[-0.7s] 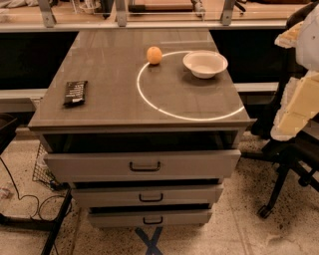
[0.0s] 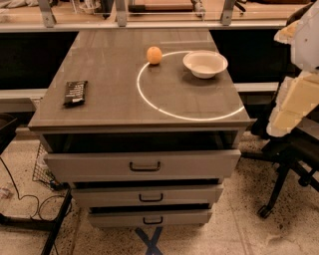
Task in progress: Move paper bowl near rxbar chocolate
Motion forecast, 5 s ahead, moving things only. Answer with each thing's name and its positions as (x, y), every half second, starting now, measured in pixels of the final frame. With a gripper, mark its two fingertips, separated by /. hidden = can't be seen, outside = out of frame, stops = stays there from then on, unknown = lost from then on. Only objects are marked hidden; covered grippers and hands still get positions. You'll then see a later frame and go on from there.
robot gripper with yellow fingers: (274, 132)/(277, 38) (258, 116)/(272, 26) (242, 100)/(267, 14) (231, 90)/(264, 7) (230, 91)/(263, 9) (224, 94)/(250, 20) (223, 91)/(245, 23) (223, 86)/(243, 22) (222, 83)/(242, 21) (219, 80)/(236, 28) (214, 68)/(223, 34)

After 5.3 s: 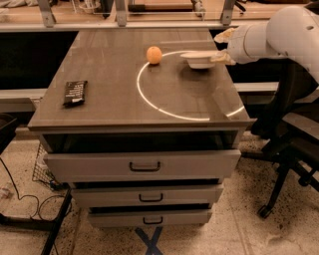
white paper bowl: (201, 59) (204, 54) (207, 48) (196, 35) (185, 21) (166, 16) (139, 38) (120, 64) (110, 92) (105, 97) (102, 100)
robot gripper with yellow fingers: (211, 59)/(215, 39) (211, 56)/(214, 42) (210, 53)/(212, 45) (201, 43)/(204, 34) (193, 33)/(195, 22) (177, 32)/(179, 19) (152, 55)/(153, 42) (133, 81)/(131, 70) (120, 107)/(117, 99) (114, 113)/(111, 105) (112, 117)/(109, 109)

